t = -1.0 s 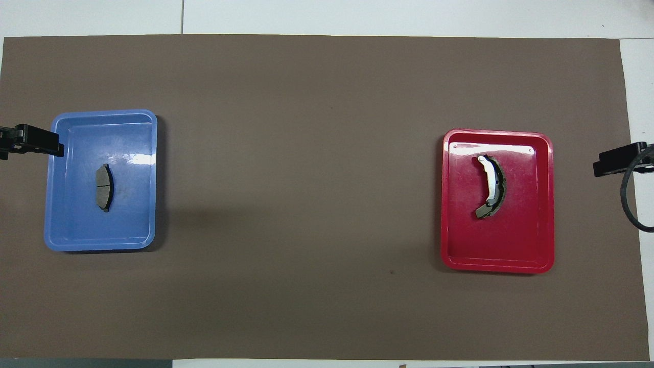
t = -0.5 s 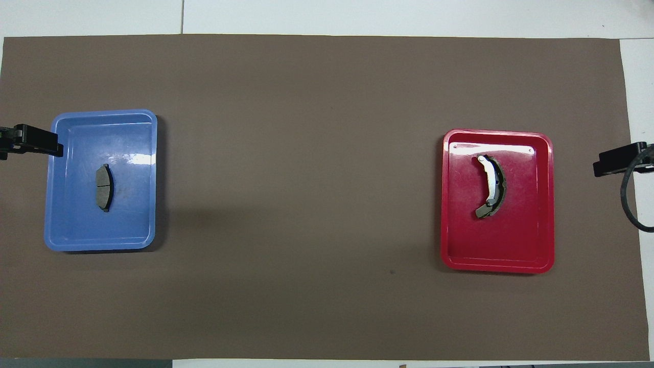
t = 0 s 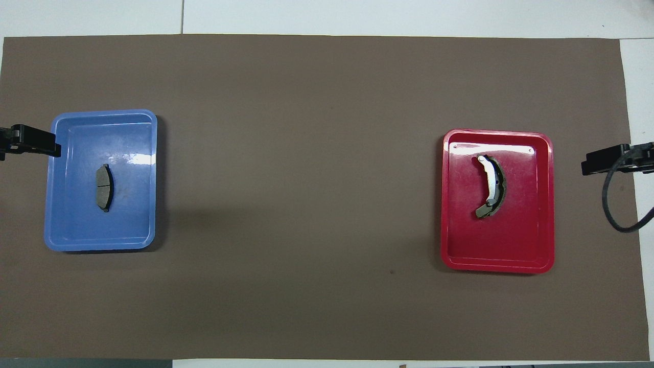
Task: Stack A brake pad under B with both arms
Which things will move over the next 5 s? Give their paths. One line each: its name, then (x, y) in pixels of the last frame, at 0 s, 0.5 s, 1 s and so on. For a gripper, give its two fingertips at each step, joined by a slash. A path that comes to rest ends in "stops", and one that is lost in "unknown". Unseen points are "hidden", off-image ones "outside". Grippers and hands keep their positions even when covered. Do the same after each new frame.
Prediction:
flat grey brake pad: (104, 187) (104, 187) (104, 187) (104, 187) (104, 187) (104, 187) (107, 172) (157, 165) (231, 171) (278, 184) (283, 187)
curved brake shoe with white rib: (492, 186) (492, 186) (492, 186) (492, 186) (492, 186) (492, 186) (492, 184) (500, 172) (511, 158) stops
robot's left gripper: (50, 149)/outside (62, 148)/(12, 152) (86, 164)/(45, 168) (109, 178)/(73, 181) (115, 187)/(85, 190) (108, 188)/(93, 190) (104, 175)/(88, 177) (160, 161)/(144, 163) (242, 167)/(227, 169) (284, 183)/(269, 184) (295, 185)/(267, 186)
robot's right gripper: (645, 165)/(588, 167) (572, 178)/(529, 180) (521, 177)/(484, 178) (515, 187)/(485, 187) (513, 187)/(484, 188) (509, 188)/(483, 189) (503, 188)/(487, 189) (512, 176)/(495, 176) (528, 159)/(509, 160) stops

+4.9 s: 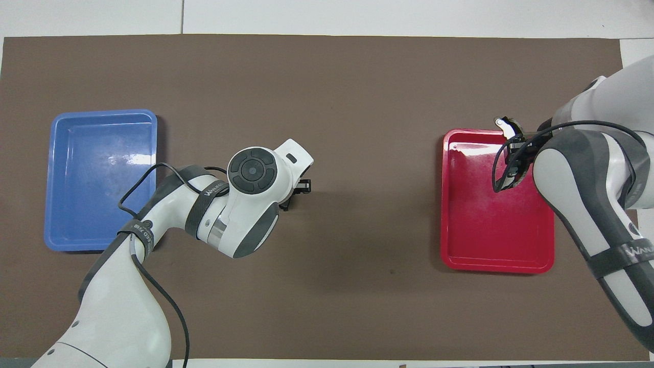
curved brake shoe with white rib: (514, 153) (474, 155) (369, 170) hidden hidden hidden (284, 187) stops
robot's left gripper: (295, 186)/(269, 187) (267, 166)/(230, 170) (175, 151)/(133, 155) (87, 154)/(38, 157) (49, 145)/outside (51, 148)/outside (41, 150)/outside (43, 150)/outside (45, 151)/outside stops
robot's right gripper: (527, 158)/(509, 158) (491, 156)/(473, 158) (374, 174)/(356, 176) (307, 183)/(291, 184) (300, 183)/(284, 185) (301, 185)/(281, 188) (332, 161)/(294, 165) (490, 146)/(440, 142) outside/(599, 168) outside/(611, 183) outside/(619, 178)

